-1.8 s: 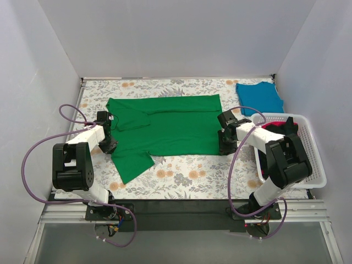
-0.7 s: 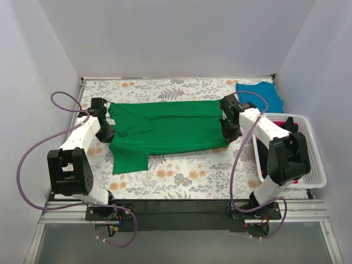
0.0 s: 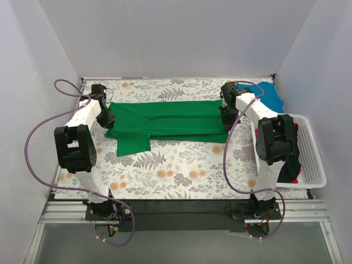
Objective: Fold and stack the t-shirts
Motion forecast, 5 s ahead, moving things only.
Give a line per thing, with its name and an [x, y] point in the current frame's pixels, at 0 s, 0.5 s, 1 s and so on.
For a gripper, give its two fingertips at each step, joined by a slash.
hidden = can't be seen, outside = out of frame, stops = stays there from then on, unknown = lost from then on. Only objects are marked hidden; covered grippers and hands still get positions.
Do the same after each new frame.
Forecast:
robot's left gripper: [111, 128]/[111, 127] [111, 127]/[112, 126] [113, 128]/[113, 127] [105, 130]/[117, 120] [108, 152]/[120, 142] [116, 153]/[123, 148] [119, 151]/[122, 148] [120, 150]/[121, 149] [120, 150]/[121, 149] [119, 125]/[120, 124] [124, 107]/[125, 106]
robot's right gripper: [227, 131]/[227, 131] [226, 125]/[226, 125] [225, 126]/[225, 126] [220, 122]/[228, 122] [185, 132]/[192, 131] [158, 146]/[164, 144] [148, 147]/[154, 147] [147, 145]/[152, 145] [150, 145]/[150, 145] [150, 128]/[150, 128] [155, 115]/[155, 115]

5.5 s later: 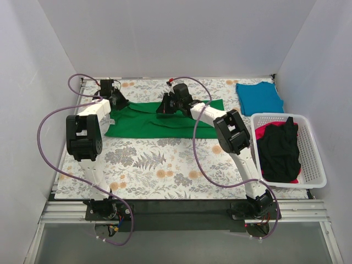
robot's left gripper: [128, 104]/[129, 103] [129, 102]/[129, 101] [130, 104]/[130, 103] [128, 109]/[129, 109] [126, 113]/[128, 112] [121, 113]/[123, 111] [113, 129]/[114, 129] [111, 130]/[112, 129] [111, 130]/[112, 129] [105, 122]/[108, 117] [106, 136]/[107, 134]
robot's right gripper: [157, 111]/[157, 111] [157, 111]/[157, 111] [158, 114]/[158, 114] [158, 114]/[158, 114] [159, 117]/[161, 117] [167, 113]/[168, 113] [164, 128]/[165, 128] [168, 126]/[169, 125] [192, 107]/[194, 106] [203, 117]/[207, 116] [213, 133]/[216, 133]

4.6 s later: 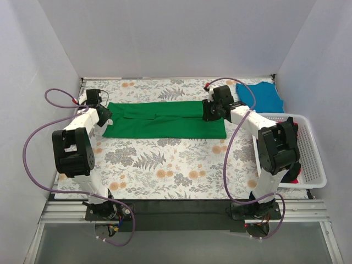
green t-shirt: [166, 120] [166, 120] [165, 121] [164, 122] [164, 124] [169, 132] [177, 131] [185, 130] [185, 130] [177, 132] [175, 132]
robot's left gripper: [104, 122]/[108, 118] [105, 136]/[107, 134] [100, 135]/[103, 130] [107, 121]/[115, 113] [127, 128]/[135, 122] [137, 108]/[146, 103] [160, 98]/[170, 96] [156, 95]/[171, 91] [138, 106]/[154, 99] [122, 136]/[139, 126] [122, 152]/[139, 142]
robot's right gripper: [203, 118]/[207, 117] [214, 134]/[217, 134] [218, 138]/[221, 138] [208, 128]/[211, 127] [209, 143]/[212, 142] [187, 179]/[189, 177] [164, 186]/[166, 183] [185, 164]/[188, 160] [186, 169]/[190, 166] [172, 177]/[175, 174] [164, 172]/[170, 169]

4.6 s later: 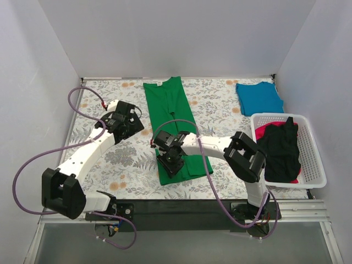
green t-shirt: [176, 132] [175, 132] [174, 132] [173, 132] [173, 132] [173, 132] [173, 132] [174, 137] [174, 140] [173, 134] [172, 127]
robot's left gripper: [122, 138]/[139, 128] [123, 153]/[140, 143] [137, 172]/[153, 163] [145, 178]/[157, 171] [146, 179]/[158, 173] [149, 181]/[160, 176] [152, 183]/[159, 179] [156, 185]/[157, 184] [157, 199]/[159, 198] [156, 144]/[157, 144] [152, 133]/[153, 132]
robot's right gripper: [170, 177]/[174, 174] [166, 170]/[172, 167] [204, 167]/[214, 165] [201, 169]/[207, 169] [201, 173]/[207, 173] [203, 174]/[203, 174] [203, 174]/[203, 174] [203, 176]/[203, 176] [210, 184]/[210, 184] [192, 136]/[192, 136] [193, 124]/[193, 124]

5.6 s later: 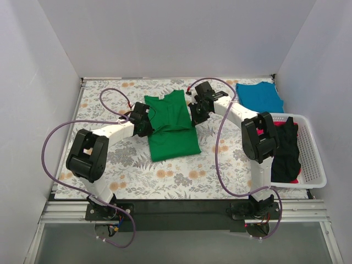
robot's left gripper: [150, 133]/[151, 133] [144, 130]/[155, 126] [163, 144]/[169, 142] [161, 155]/[167, 154] [152, 136]/[157, 134] [150, 128]/[154, 127] [151, 124]/[158, 120] [155, 154]/[156, 153] [147, 154]/[153, 151] [143, 156]/[152, 150] [151, 155]/[155, 152]
robot's right gripper: [193, 125]/[193, 125] [190, 121]/[195, 120] [180, 128]/[184, 127] [184, 117]/[187, 117] [186, 122]/[189, 122] [190, 135]/[193, 135] [188, 137]/[191, 137] [187, 148]/[189, 148] [187, 147]/[189, 147] [164, 161]/[166, 161] [167, 156]/[169, 155]

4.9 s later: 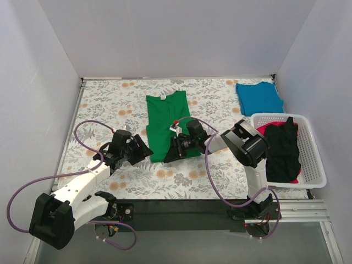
robot's left gripper: [145, 157]/[153, 152] [159, 153]/[160, 153] [156, 160]/[157, 159] [156, 130]/[157, 130] [154, 129]/[155, 128] [145, 136]/[159, 130] [140, 161]/[154, 154] [142, 163]/[156, 158] [143, 166]/[157, 161] [148, 164]/[158, 160] [155, 162]/[158, 161]
robot's right gripper: [163, 161]/[166, 161] [184, 151]/[186, 151] [195, 152]/[197, 152] [188, 115]/[189, 116] [192, 118]/[194, 120] [195, 131]/[204, 131] [198, 155]/[206, 154] [196, 155]/[202, 153] [198, 155]/[198, 155] stops

